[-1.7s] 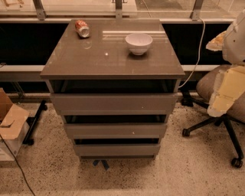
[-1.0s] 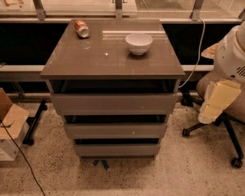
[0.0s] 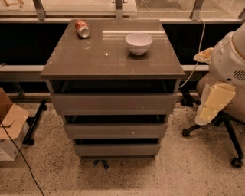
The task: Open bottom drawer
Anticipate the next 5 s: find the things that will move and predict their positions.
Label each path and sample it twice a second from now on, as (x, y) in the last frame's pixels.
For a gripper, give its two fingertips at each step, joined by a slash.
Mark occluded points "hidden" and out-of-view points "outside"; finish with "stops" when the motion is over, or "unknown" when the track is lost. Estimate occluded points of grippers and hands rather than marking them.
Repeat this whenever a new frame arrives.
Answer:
robot gripper with yellow fingers: (194, 58)/(198, 123) (191, 67)/(197, 128) (187, 75)/(192, 133) (182, 84)/(186, 136) (179, 88)/(183, 137) (178, 93)/(181, 139) (176, 104)/(177, 146) (174, 116)/(173, 155) (171, 123)/(169, 159) (167, 127)/(165, 162) (159, 132)/(157, 165)

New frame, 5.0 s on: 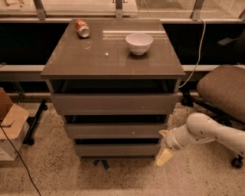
robot gripper with yellow fingers: (159, 132)/(157, 165) (156, 137)/(153, 168) (154, 140)/(150, 169) (153, 142)/(149, 169) (152, 141)/(147, 167) (150, 141)/(145, 167) (148, 141)/(142, 166) (146, 141)/(139, 165) (145, 140)/(138, 163) (144, 140)/(137, 159) (142, 144)/(138, 155)

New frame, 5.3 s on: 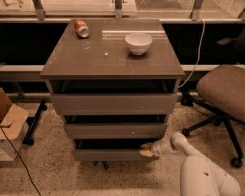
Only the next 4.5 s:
gray drawer: (116, 150) (116, 153) (116, 154) (116, 154) (116, 154) (116, 155) (116, 158) (116, 162) stops
robot gripper with yellow fingers: (140, 147)/(139, 152) (139, 151)/(138, 155) (138, 149)/(136, 157) (144, 146)/(138, 167) (146, 149)/(138, 172) (145, 155)/(138, 174) (142, 162)/(140, 171) (143, 168)/(141, 179) (144, 169)/(138, 185) (146, 169)/(139, 191)

